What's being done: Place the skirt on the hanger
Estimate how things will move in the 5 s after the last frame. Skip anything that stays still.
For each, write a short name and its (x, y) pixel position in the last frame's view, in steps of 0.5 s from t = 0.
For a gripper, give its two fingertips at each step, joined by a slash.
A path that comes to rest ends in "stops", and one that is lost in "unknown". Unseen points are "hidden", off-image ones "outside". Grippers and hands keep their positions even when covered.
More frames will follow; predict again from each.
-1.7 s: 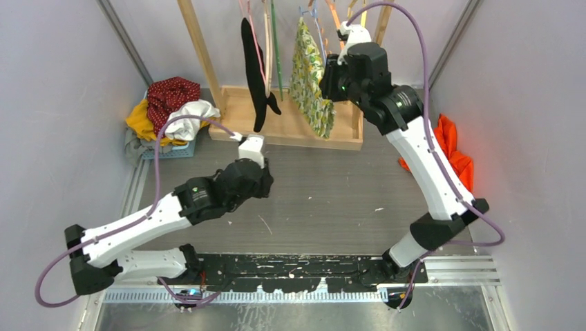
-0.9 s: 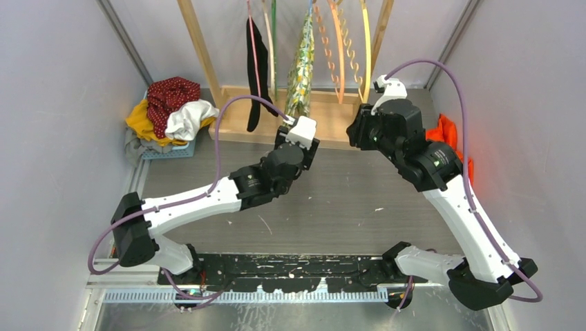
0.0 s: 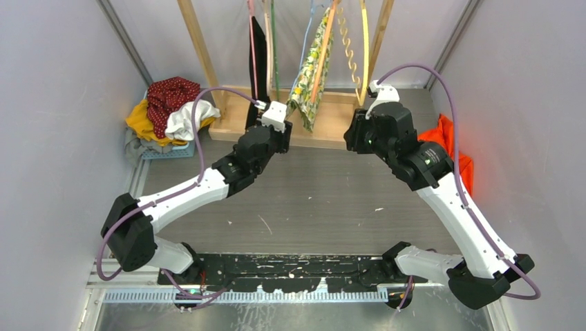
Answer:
yellow hanger: (359, 49) (353, 48) (348, 48) (344, 45) (341, 43) (343, 44) (347, 46) (350, 48) stops
robot's left gripper: (277, 124)/(290, 128) (285, 118)/(286, 118) (285, 124)/(286, 124) (286, 130)/(287, 130) (288, 133)/(289, 133) (273, 140)/(285, 142) (224, 164)/(253, 161) (189, 134)/(214, 120) (181, 134)/(202, 121) (162, 146)/(183, 129) (147, 157)/(166, 137)
robot's right gripper: (346, 135)/(355, 135) (345, 136)/(354, 136) (345, 136)/(354, 136) (344, 136)/(353, 136) (344, 137)/(353, 137) (342, 137)/(355, 137) (330, 151)/(352, 150) (324, 153)/(344, 152) (320, 155)/(339, 154) (319, 157)/(338, 156) (317, 159)/(334, 159)

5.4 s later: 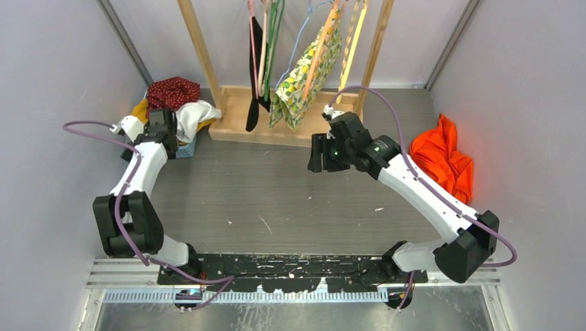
gray skirt: (140, 147) hidden hidden hidden hidden hidden (147, 147) (148, 146) (149, 136) (144, 115) (155, 109)
robot's left gripper: (142, 170)/(158, 148) (138, 180)/(149, 157) (137, 177)/(144, 153) (136, 161)/(139, 150) (136, 152)/(136, 151) (131, 155)/(138, 141) (133, 162)/(140, 147) (137, 148)/(137, 148) (139, 108)/(139, 108) (122, 62)/(122, 61) (114, 18)/(115, 18)
robot's right gripper: (309, 168)/(325, 166) (308, 170)/(325, 168) (308, 172)/(325, 169) (308, 172)/(325, 169) (308, 176)/(324, 173) (307, 179)/(323, 177) (307, 181)/(322, 178) (307, 181)/(322, 178) (307, 185)/(322, 182) (310, 188)/(325, 185) (311, 190)/(326, 187)

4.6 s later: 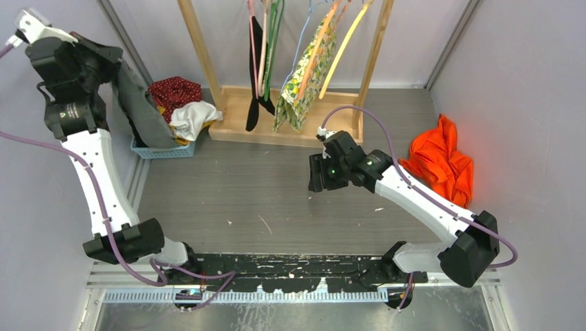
gray skirt: (143, 109) (159, 109) (175, 109) (192, 110) (263, 182) (268, 200) (265, 201) (265, 201) (263, 201) (261, 200) (258, 198)
robot's left gripper: (119, 49)/(120, 48) (121, 8)/(121, 7) outside (199, 15)/(199, 15) (299, 125)/(299, 125) (227, 177)/(227, 176) (189, 197)/(194, 194) (236, 182)/(241, 181) (280, 199)/(286, 200) (288, 197)/(301, 202) (282, 191)/(311, 198)
robot's right gripper: (310, 188)/(325, 185) (312, 190)/(326, 187) (314, 187)/(329, 184) (317, 184)/(333, 182) (319, 185)/(335, 183) (320, 191)/(336, 189) (314, 185)/(330, 185) (317, 186)/(334, 188) (316, 183)/(321, 185) (304, 167)/(304, 168) (287, 170)/(287, 170)

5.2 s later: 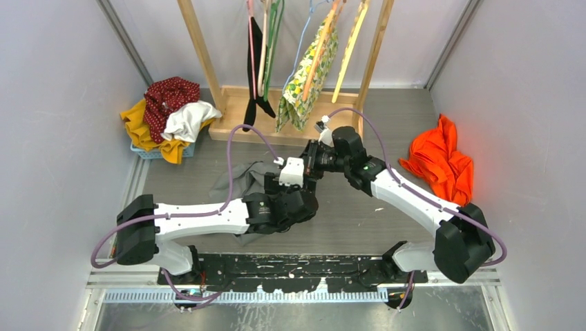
gray skirt: (256, 198) (259, 196) (274, 191) (291, 207) (301, 208) (301, 202) (292, 192) stops
yellow hanger: (351, 48) (352, 49) (358, 49) (367, 49) (364, 50) (360, 51) (353, 50) (349, 47) (351, 47) (361, 49) (371, 57)
robot's left gripper: (280, 187)/(307, 190) (272, 182)/(272, 182) (270, 146)/(270, 146) (260, 209)/(263, 210) (281, 235)/(286, 237) (281, 227)/(281, 227) (250, 203)/(253, 202) (245, 204)/(249, 204) (236, 205)/(240, 204) stops
robot's right gripper: (284, 173)/(285, 173) (286, 169)/(286, 169) (291, 132)/(291, 131) (320, 181)/(320, 181) (336, 191)/(337, 191) (344, 185)/(344, 185) (326, 149)/(345, 152) (336, 51)/(359, 59) (335, 48)/(344, 51) (350, 50)/(354, 51) (359, 55)/(362, 55)

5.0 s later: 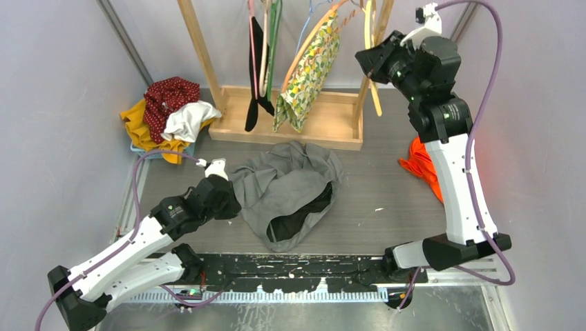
gray skirt: (289, 191) (289, 191) (288, 191) (289, 188) (291, 186) (292, 183) (291, 180) (272, 174) (263, 169) (267, 166) (267, 156)
yellow hanger: (371, 57) (374, 106) (362, 171) (356, 195) (350, 220) (338, 218) (316, 201) (307, 189) (305, 178) (302, 168) (300, 160)
robot's left gripper: (237, 206)/(240, 206) (238, 208)/(242, 208) (260, 231)/(269, 234) (256, 234)/(274, 238) (267, 207)/(268, 207) (272, 200)/(273, 200) (272, 188)/(273, 188) (271, 179)/(271, 179) (296, 161)/(297, 161) (290, 168)/(295, 170) (280, 168)/(285, 170)
robot's right gripper: (359, 54)/(362, 55) (363, 101)/(365, 102) (355, 175)/(356, 176) (350, 200)/(352, 201) (349, 222)/(350, 222) (339, 224)/(340, 225) (316, 200)/(316, 201) (308, 194)/(308, 195) (308, 184)/(307, 184) (313, 184)/(311, 184) (315, 183)/(314, 182)

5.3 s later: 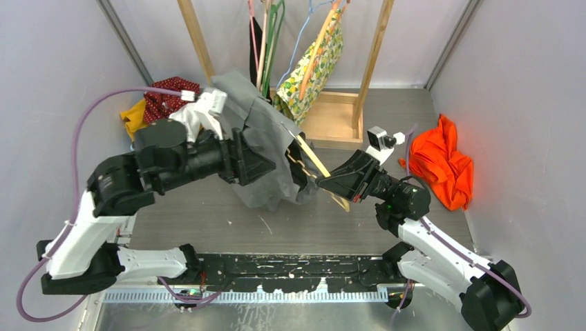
gray skirt: (263, 144) (250, 152) (243, 169) (238, 175) (236, 172) (239, 161) (249, 148) stops
yellow hanger: (300, 154) (291, 159) (284, 163) (276, 174) (269, 172) (265, 166) (257, 171) (252, 169) stops
robot's left gripper: (260, 157)/(275, 163) (206, 128)/(230, 128) (227, 135)/(254, 126) (224, 146)/(251, 133) (243, 147)/(265, 138) (257, 139)/(266, 135) (270, 148)/(273, 148) (255, 146)/(258, 145) (262, 141)/(264, 140) (266, 139)/(268, 138) (257, 135)/(258, 134)
robot's right gripper: (318, 180)/(316, 178) (312, 188)/(310, 186) (299, 187)/(297, 185) (290, 198)/(289, 196) (282, 199)/(281, 197) (277, 196)/(276, 194) (276, 199)/(274, 190) (286, 201)/(292, 190) (276, 212)/(282, 194) (272, 204)/(277, 193) (279, 210)/(279, 209)

